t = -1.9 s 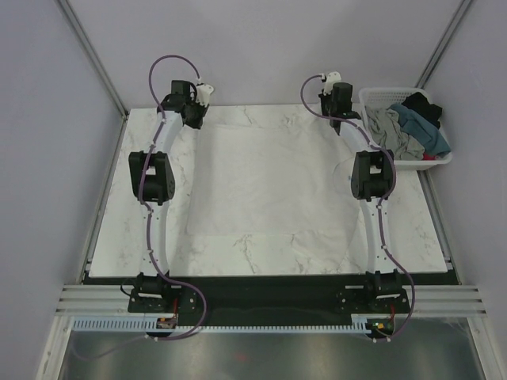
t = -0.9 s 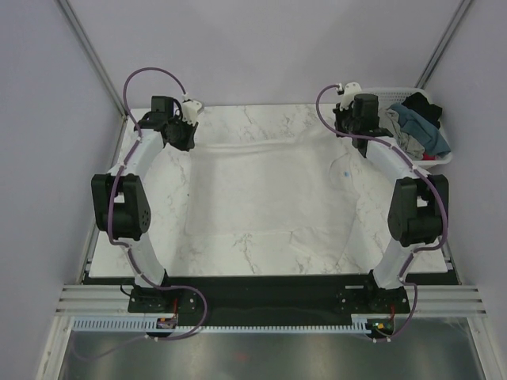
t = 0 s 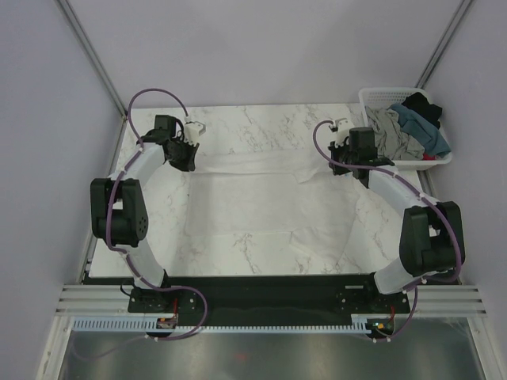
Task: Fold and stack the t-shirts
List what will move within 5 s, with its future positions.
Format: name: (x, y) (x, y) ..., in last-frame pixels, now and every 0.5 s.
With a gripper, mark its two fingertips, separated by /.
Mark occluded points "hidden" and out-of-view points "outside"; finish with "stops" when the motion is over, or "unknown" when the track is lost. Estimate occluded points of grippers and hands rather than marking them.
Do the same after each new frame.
robot's right gripper: (330, 165)/(330, 165) (325, 163)/(333, 160) (326, 155)/(334, 152) stops

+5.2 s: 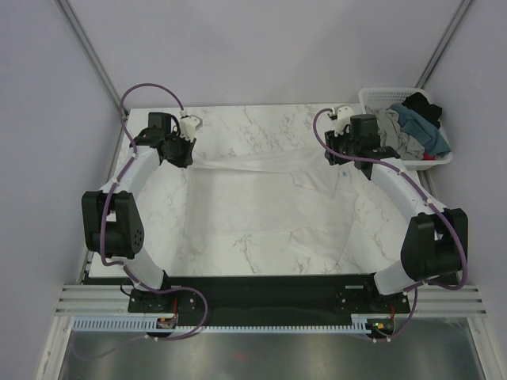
robot's left gripper: (191, 162)/(191, 162) (191, 162)/(191, 162) (191, 161)/(191, 161) (191, 161)/(191, 161) (191, 161)/(191, 161) (191, 160)/(191, 160) (191, 157)/(191, 157) (191, 157)/(191, 157) (191, 157)/(191, 157) (191, 157)/(191, 157) (176, 150)/(197, 159)

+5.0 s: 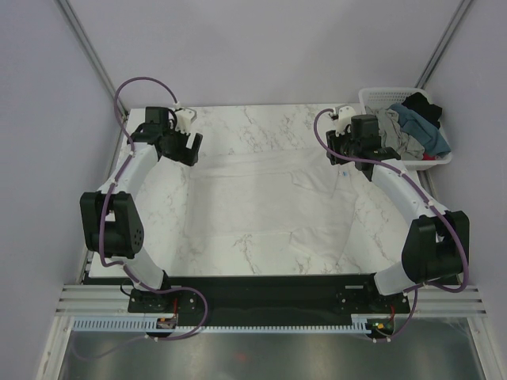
robot's left gripper: (175, 150)/(197, 159) (172, 150)/(195, 159) (170, 150)/(193, 158) (167, 143)/(191, 151) (165, 135)/(190, 144) (172, 136)/(196, 144) (169, 150)/(192, 156) (163, 157)/(187, 162) (171, 173)/(194, 177) (196, 166)/(216, 170) (198, 168)/(218, 172)
robot's right gripper: (327, 154)/(336, 151) (327, 154)/(336, 151) (328, 153)/(336, 150) (327, 150)/(335, 147) (327, 150)/(335, 147) (327, 150)/(336, 146) (320, 155)/(328, 153) (317, 175)/(329, 170) (318, 185)/(338, 178) (317, 178)/(336, 174) (311, 170)/(329, 167)

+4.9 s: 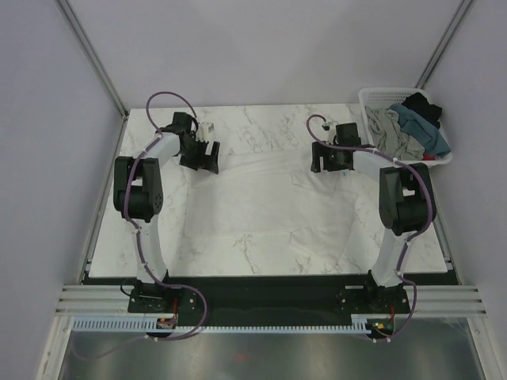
white t-shirt: (273, 199) (268, 185) (265, 177) (264, 175) (264, 175) (264, 175) (264, 175) (264, 175) (264, 175) (264, 175) (262, 166)
robot's left gripper: (198, 168)/(218, 172) (195, 154)/(215, 159) (191, 142)/(211, 148) (170, 138)/(196, 145) (171, 181)/(194, 189) (170, 179)/(193, 187) (170, 176)/(193, 185) (166, 190)/(189, 197) (173, 203)/(188, 206) (181, 205)/(183, 205) (179, 191)/(179, 191)
robot's right gripper: (312, 169)/(330, 167) (306, 156)/(323, 154) (304, 147)/(321, 145) (307, 157)/(325, 145) (311, 219)/(317, 199) (313, 243)/(313, 223) (318, 247)/(318, 228) (315, 235)/(315, 228) (316, 231)/(316, 231) (319, 229)/(319, 229) (324, 193)/(324, 193)

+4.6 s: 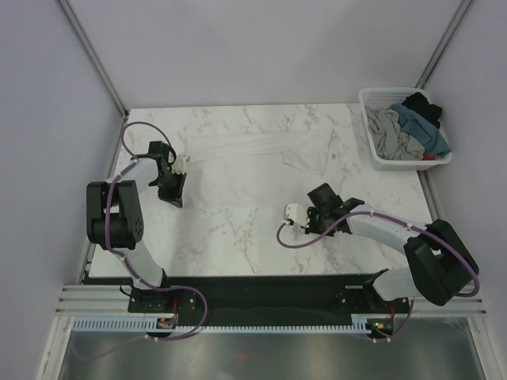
white t-shirt: (264, 175) (261, 164) (261, 158) (261, 156) (261, 156) (261, 156) (261, 156) (261, 158) (260, 160) (255, 166) (254, 167)
robot's left gripper: (182, 205)/(182, 205) (178, 181)/(178, 181) (182, 155)/(182, 155) (184, 150)/(184, 150) (169, 152)/(191, 154) (175, 157)/(196, 156) (187, 155)/(206, 154) (195, 163)/(214, 163) (191, 180)/(211, 182) (195, 198)/(215, 202) (189, 170)/(211, 176)
robot's right gripper: (319, 228)/(319, 228) (326, 180)/(326, 180) (325, 149)/(325, 149) (314, 132)/(314, 132) (314, 132)/(321, 125) (312, 139)/(334, 128) (307, 162)/(327, 159) (300, 158)/(319, 156) (295, 144)/(314, 142) (285, 137)/(303, 134) (294, 134)/(313, 135)

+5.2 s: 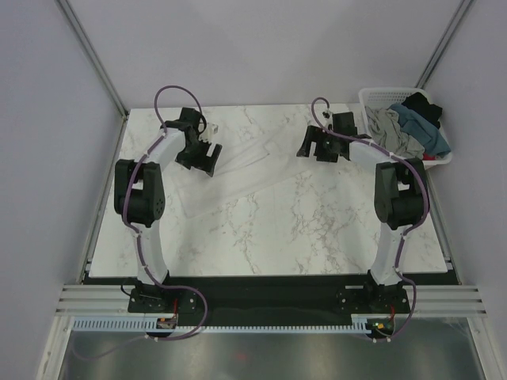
white t-shirt: (254, 167) (254, 167) (248, 170) (250, 179) (250, 180) (250, 180) (252, 179) (254, 178) (258, 178) (263, 181) (265, 181)
robot's left gripper: (191, 168)/(212, 175) (193, 174)/(212, 180) (193, 192)/(213, 200) (213, 202)/(230, 215) (202, 179)/(223, 195) (220, 191)/(237, 209) (251, 226)/(264, 238) (257, 225)/(271, 235) (273, 225)/(287, 236) (293, 228)/(305, 241) (296, 227)/(307, 244)
robot's right gripper: (298, 155)/(316, 158) (299, 152)/(317, 156) (294, 137)/(311, 141) (283, 133)/(300, 136) (291, 130)/(308, 133) (283, 138)/(299, 142) (279, 136)/(294, 141) (277, 130)/(291, 135) (275, 125)/(289, 129) stops

